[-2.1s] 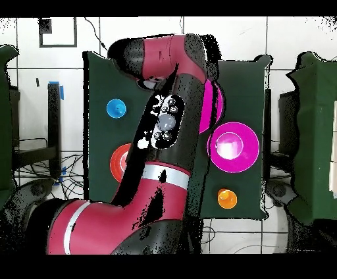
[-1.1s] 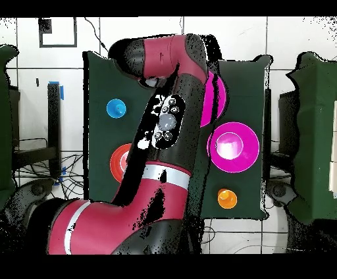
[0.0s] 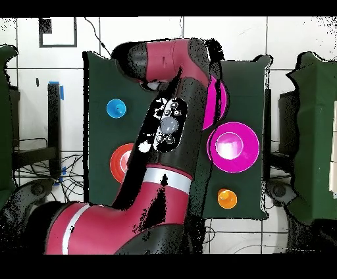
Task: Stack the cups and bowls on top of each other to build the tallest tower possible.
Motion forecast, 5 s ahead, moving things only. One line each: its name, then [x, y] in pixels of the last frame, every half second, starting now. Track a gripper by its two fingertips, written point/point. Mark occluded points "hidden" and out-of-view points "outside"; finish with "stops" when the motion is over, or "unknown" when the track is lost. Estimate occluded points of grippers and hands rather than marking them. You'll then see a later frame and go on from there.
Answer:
large pink bowl: [200, 102] [200, 103] [202, 101] [209, 73] [206, 76] [217, 88] [221, 92] stops
gripper: [185, 78]/[185, 78] [185, 78]/[185, 79] [182, 77]/[188, 80] [180, 76]/[190, 81] [179, 75]/[189, 81] [178, 75]/[187, 81] [175, 75]/[185, 81] [173, 72]/[182, 77] [163, 57]/[173, 62] [151, 40]/[161, 45] [148, 40]/[158, 45]

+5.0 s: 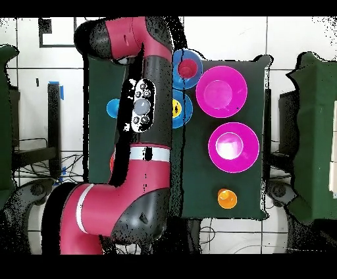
gripper: [148, 40]/[158, 45] [155, 46]/[164, 50] [165, 47]/[174, 52] [165, 48]/[174, 52] [163, 53]/[172, 57] [165, 57]/[174, 61] [163, 57]/[172, 62] [159, 56]/[168, 61] [160, 60]/[169, 65] [163, 65]/[172, 70] [163, 66]/[170, 71]

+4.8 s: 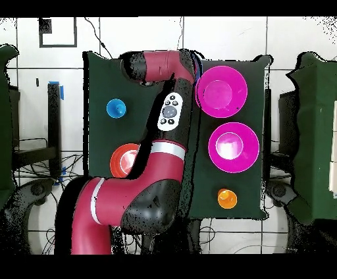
blue bowl: [183, 69] [185, 72] [185, 73] [186, 74] [184, 77] [184, 76] [185, 73] [182, 73] [172, 79] [158, 94] [156, 98]
red cup: [187, 68] [190, 71] [190, 72] [190, 75] [190, 85] [190, 87] [192, 84] [189, 84] [181, 89] [164, 100] [160, 104]
gripper: [163, 66]/[171, 71] [166, 68]/[167, 69] [166, 68]/[166, 68] [168, 68]/[168, 68] [172, 66]/[172, 66] [170, 63]/[170, 63] [171, 57]/[171, 57] [166, 55]/[166, 55] [157, 60]/[157, 60] [139, 76]/[139, 76] [135, 82]/[135, 82]

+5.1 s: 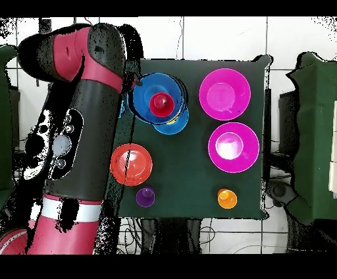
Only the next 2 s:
blue bowl: [157, 98] [171, 96] [174, 100] [176, 103] [176, 105]
red cup: [162, 105] [175, 103] [178, 106] [180, 110] [180, 112]
gripper: [141, 80]/[141, 80] [152, 80]/[152, 80] [156, 84]/[156, 84] [157, 87]/[157, 87] [158, 89]/[158, 89]

